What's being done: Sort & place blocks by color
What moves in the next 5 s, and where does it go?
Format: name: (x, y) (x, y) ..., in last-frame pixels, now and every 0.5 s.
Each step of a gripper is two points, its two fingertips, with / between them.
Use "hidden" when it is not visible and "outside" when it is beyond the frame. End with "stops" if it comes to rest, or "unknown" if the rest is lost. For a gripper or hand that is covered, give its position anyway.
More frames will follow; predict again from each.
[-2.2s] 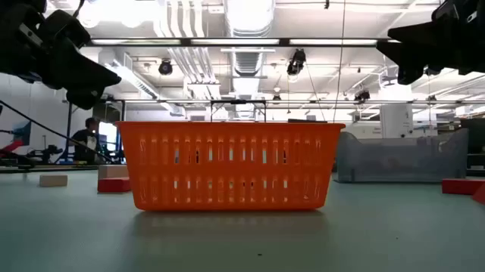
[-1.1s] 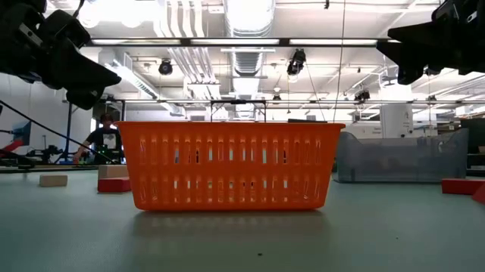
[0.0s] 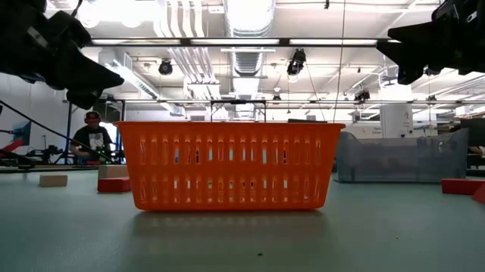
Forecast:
robot's left gripper: (122, 88)/(121, 87) (137, 44)/(137, 42) (135, 30)/(135, 28) (140, 10)/(140, 7) (158, 22)/(158, 22) (121, 58)/(121, 58) (108, 103)/(108, 101) (113, 143)/(110, 136) (113, 161)/(115, 156) (112, 167)/(115, 163) (125, 167)/(129, 163)
robot's right gripper: (381, 53)/(372, 63) (371, 45)/(368, 61) (375, 28)/(371, 45) outside/(375, 7) outside outside outside outside stops

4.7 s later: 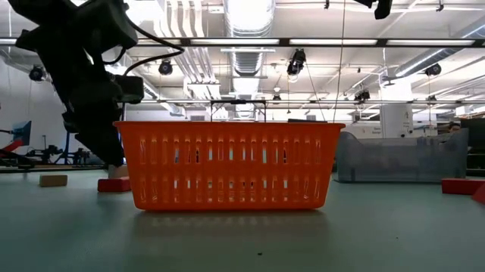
plain wooden rectangular block: (121, 172) (124, 173) (123, 173) hidden hidden (220, 53) (238, 94) hidden hidden hidden hidden
robot's left gripper: (116, 165)/(120, 163) (123, 170)/(129, 167) (115, 178)/(118, 177) (138, 150)/(140, 146) (186, 69)/(188, 61) (218, 59)/(221, 53) (239, 96)/(241, 94) (237, 142)/(239, 141) (239, 154)/(242, 153) (239, 155)/(242, 155) (240, 138)/(244, 137)

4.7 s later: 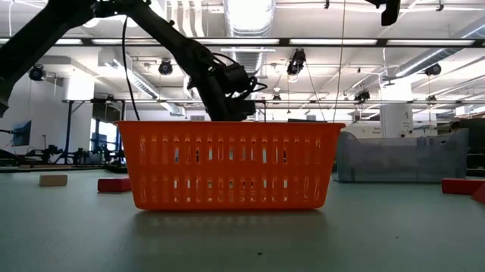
long red rectangular block: (465, 187) (465, 187) (465, 187) (465, 187) (465, 187) (465, 187) (465, 187) (465, 187) (462, 187) (433, 139) (397, 78)
robot's left gripper: (239, 154)/(243, 154) (242, 106)/(247, 103) (233, 33)/(238, 22) outside outside outside outside outside outside stops
robot's right gripper: outside outside outside outside/(331, 1) outside outside outside outside outside outside (422, 72)/(429, 80)

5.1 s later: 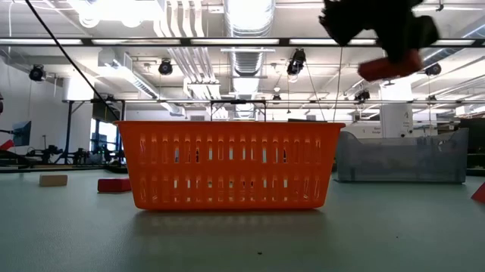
long red rectangular block: (390, 66) (382, 77) (374, 88) (366, 99) (375, 145) (381, 165) (380, 176) stops
robot's left gripper: outside outside outside outside outside outside outside (208, 12)/outside (201, 73)/(202, 64) (204, 130)/(204, 126) (215, 161)/(216, 160)
robot's right gripper: (394, 63)/(401, 72) (346, 60)/(353, 67) (355, 70)/(359, 76) (375, 104)/(371, 109) (383, 152)/(378, 154) (392, 171)/(386, 171) (385, 167)/(378, 167) (358, 130)/(356, 133) (325, 75)/(328, 82) (307, 32)/(311, 42) (306, 39)/(311, 49)

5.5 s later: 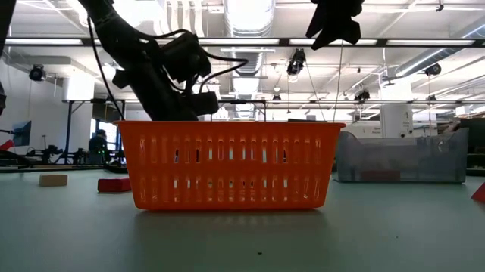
plain wooden arch block: hidden hidden hidden (230, 76) (232, 104) hidden (240, 110) hidden hidden hidden hidden
robot's left gripper: (206, 171)/(208, 172) (205, 175)/(206, 176) (208, 125)/(209, 123) (224, 74)/(226, 71) (225, 107)/(228, 105) (214, 134)/(218, 132) (230, 110)/(235, 107) (217, 143)/(221, 142) (212, 151)/(218, 151) (213, 146)/(220, 145) (221, 99)/(227, 95)
robot's right gripper: (306, 39)/(311, 49) (306, 39)/(311, 49) (306, 40)/(311, 50) (306, 40)/(311, 50) (306, 40)/(311, 50) (306, 40)/(311, 50) (306, 40)/(311, 50) (306, 40)/(311, 50) (307, 42)/(312, 52) (307, 42)/(312, 52) (307, 27)/(316, 42)

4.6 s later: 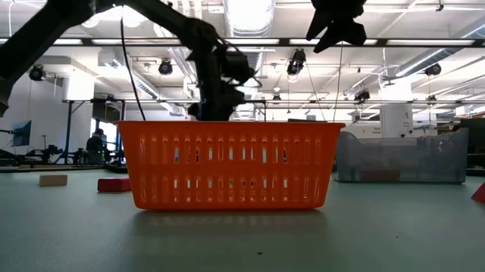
robot's left gripper: (214, 139)/(221, 137) (223, 90)/(228, 85) (222, 56)/(226, 49) (213, 46)/(216, 38) (212, 45)/(215, 37) (212, 46)/(215, 37) (211, 47)/(215, 38) (211, 47)/(215, 39) (211, 47)/(215, 39) (209, 35)/(213, 26) (199, 6)/outside
robot's right gripper: (306, 42)/(313, 52) (310, 19)/(319, 36) outside outside outside outside outside outside outside outside (442, 25)/(442, 25)

